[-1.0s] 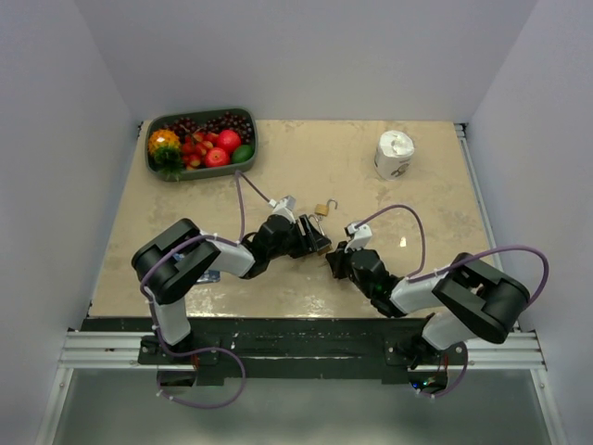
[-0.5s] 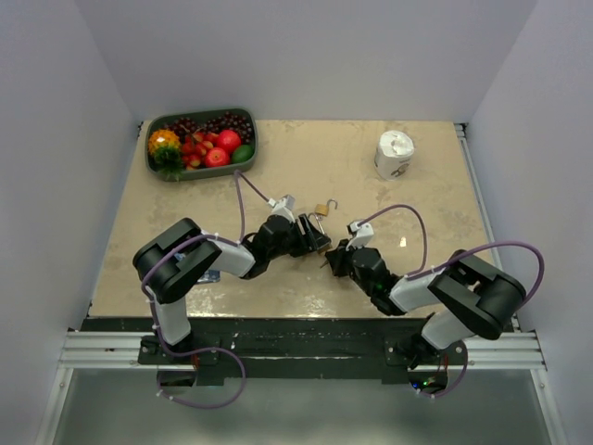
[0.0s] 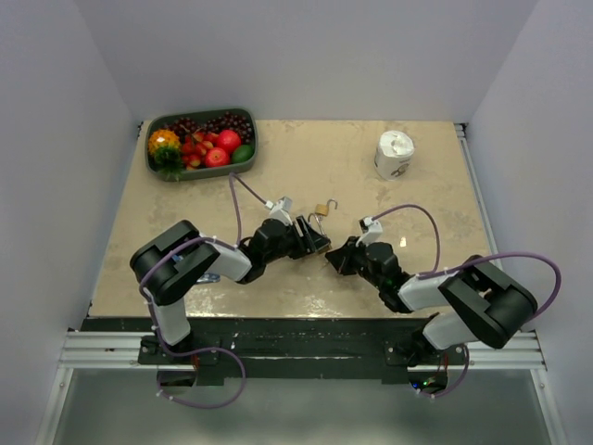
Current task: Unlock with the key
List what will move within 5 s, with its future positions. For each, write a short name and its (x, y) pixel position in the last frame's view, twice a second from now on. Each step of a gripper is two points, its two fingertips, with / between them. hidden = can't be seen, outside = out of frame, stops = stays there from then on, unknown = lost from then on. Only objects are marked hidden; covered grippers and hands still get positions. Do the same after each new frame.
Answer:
large brass padlock: (319, 235) (316, 236) (315, 236) (315, 236) (314, 236) (320, 228) (317, 239) (315, 248) (317, 260) (311, 265) (310, 264)
small silver key: (327, 256) (324, 257) (323, 257) (323, 257) (323, 258) (328, 252) (323, 262) (319, 272) (317, 290) (307, 292) (308, 292)
robot's left gripper: (317, 248)/(330, 244) (315, 248)/(328, 245) (314, 248)/(326, 246) (313, 248)/(325, 247) (313, 248)/(325, 248) (317, 240)/(331, 239) (310, 250)/(325, 250) (309, 257)/(321, 263) (312, 267)/(317, 275) (311, 270)/(310, 280) (310, 270)/(309, 280)
robot's right gripper: (328, 251)/(328, 251) (326, 252)/(326, 252) (324, 252)/(324, 252) (323, 253)/(323, 253) (323, 253)/(323, 253) (328, 247)/(328, 247) (334, 233)/(339, 234) (330, 210)/(343, 209) (322, 219)/(331, 211) (315, 235)/(314, 224) (310, 246)/(307, 234)

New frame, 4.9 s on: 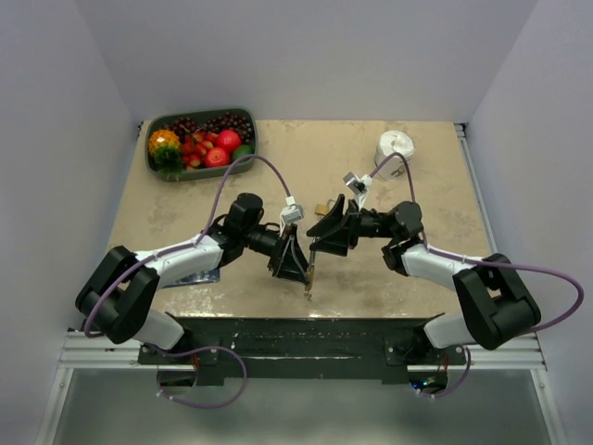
large brass padlock: (310, 265) (309, 256) (297, 247) (287, 238) (282, 230) (280, 225) (284, 218) (288, 209) stops
small silver key: (309, 293) (307, 284) (289, 270) (276, 259) (267, 249) (261, 240) (268, 234) (277, 226) (279, 222) stops
robot's left gripper: (311, 270)/(309, 280) (307, 261)/(308, 272) (286, 248)/(298, 258) (266, 240)/(281, 248) (262, 229)/(278, 237) (259, 222)/(283, 234) (257, 202)/(285, 215) (256, 202)/(285, 214) (255, 200)/(284, 213) (237, 193)/(268, 201) (195, 178)/(227, 173)
robot's right gripper: (310, 246)/(307, 234) (310, 242)/(311, 233) (305, 233)/(305, 233) (296, 224)/(296, 224) (293, 213)/(293, 213) (296, 211)/(297, 211) (300, 205)/(300, 205) (303, 194)/(305, 194) (304, 188)/(314, 187) (312, 189)/(326, 187) (353, 172)/(370, 172)

